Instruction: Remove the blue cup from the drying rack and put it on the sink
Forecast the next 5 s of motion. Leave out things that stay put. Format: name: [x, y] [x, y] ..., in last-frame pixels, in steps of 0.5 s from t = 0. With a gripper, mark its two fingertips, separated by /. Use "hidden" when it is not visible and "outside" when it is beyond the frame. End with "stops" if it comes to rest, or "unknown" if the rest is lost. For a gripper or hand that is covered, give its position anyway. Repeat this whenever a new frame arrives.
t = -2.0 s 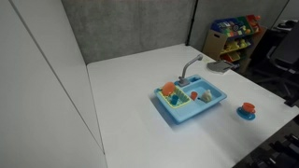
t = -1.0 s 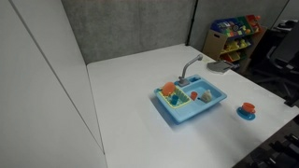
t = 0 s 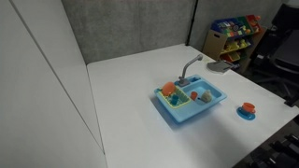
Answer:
gripper: [270, 55]/[258, 64] [249, 56]/[238, 63] [230, 60]/[218, 66] [220, 66]/[207, 71] [220, 67]/[207, 72] [213, 71]/[201, 77] [202, 77]/[190, 84] [195, 81]/[184, 87] [192, 87]/[182, 93] [189, 87]/[181, 95] [189, 84]/[183, 93]

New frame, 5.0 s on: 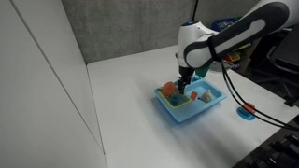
blue cup: [174, 100] [174, 100] [174, 100] [174, 100] [174, 100] [174, 100] [174, 100] [174, 100] [175, 98] [179, 95] [187, 93]
gripper: [189, 84]/[183, 93] [188, 86]/[183, 96] [184, 87]/[182, 96] [179, 89]/[178, 98] [178, 91]/[177, 101] [177, 95]/[176, 102] [176, 94]/[175, 101] [174, 96]/[174, 100] [174, 95]/[174, 99] [180, 89]/[178, 93] [189, 88]/[186, 92]

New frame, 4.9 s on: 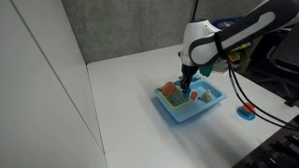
blue cup: [186, 93] [193, 93] [196, 94] [196, 96] [195, 100] [192, 102] [191, 103] stops
gripper: [188, 88]/[185, 92] [196, 88]/[192, 91] [198, 89]/[194, 92] [198, 91]/[193, 94] [196, 95]/[192, 99] [194, 97]/[189, 101] [194, 98]/[189, 102] [193, 99]/[189, 103] [194, 99]/[188, 104] [196, 93]/[187, 101] [206, 85]/[195, 93]

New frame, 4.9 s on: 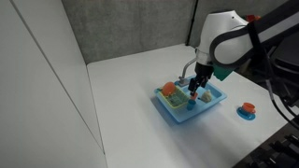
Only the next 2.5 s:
gripper: [203, 87]/[193, 95] [216, 81]/[205, 88] [233, 77]/[221, 83] [251, 73]/[238, 79] [275, 65]/[261, 71] [294, 53]/[279, 59]

